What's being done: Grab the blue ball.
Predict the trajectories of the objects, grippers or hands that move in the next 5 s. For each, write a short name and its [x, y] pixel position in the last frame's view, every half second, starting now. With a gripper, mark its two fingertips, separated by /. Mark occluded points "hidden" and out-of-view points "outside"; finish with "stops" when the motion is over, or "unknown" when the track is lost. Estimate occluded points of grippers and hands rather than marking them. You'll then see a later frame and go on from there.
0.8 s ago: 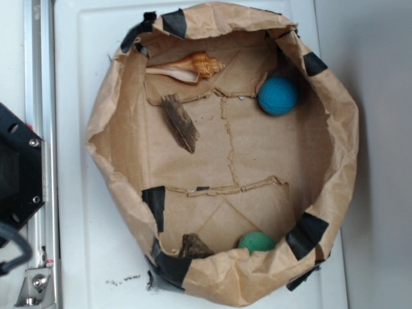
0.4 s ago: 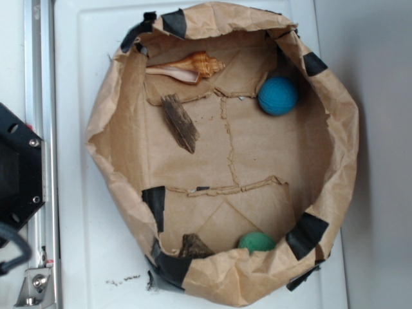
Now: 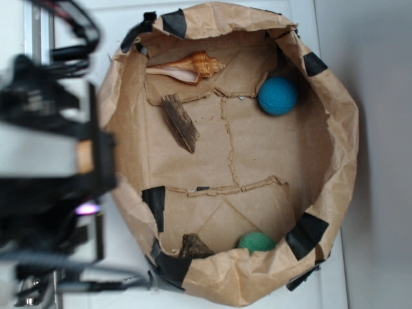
black robot gripper: [97, 116]/[97, 193] [154, 108]/[149, 178] [212, 100]/[201, 164] [252, 92]/[244, 150] [251, 75]/[238, 127] [261, 68]/[244, 116] [276, 71]/[261, 115] [282, 77]/[266, 119] [284, 79]/[268, 119] [285, 73]/[274, 113] [285, 75]/[276, 111]

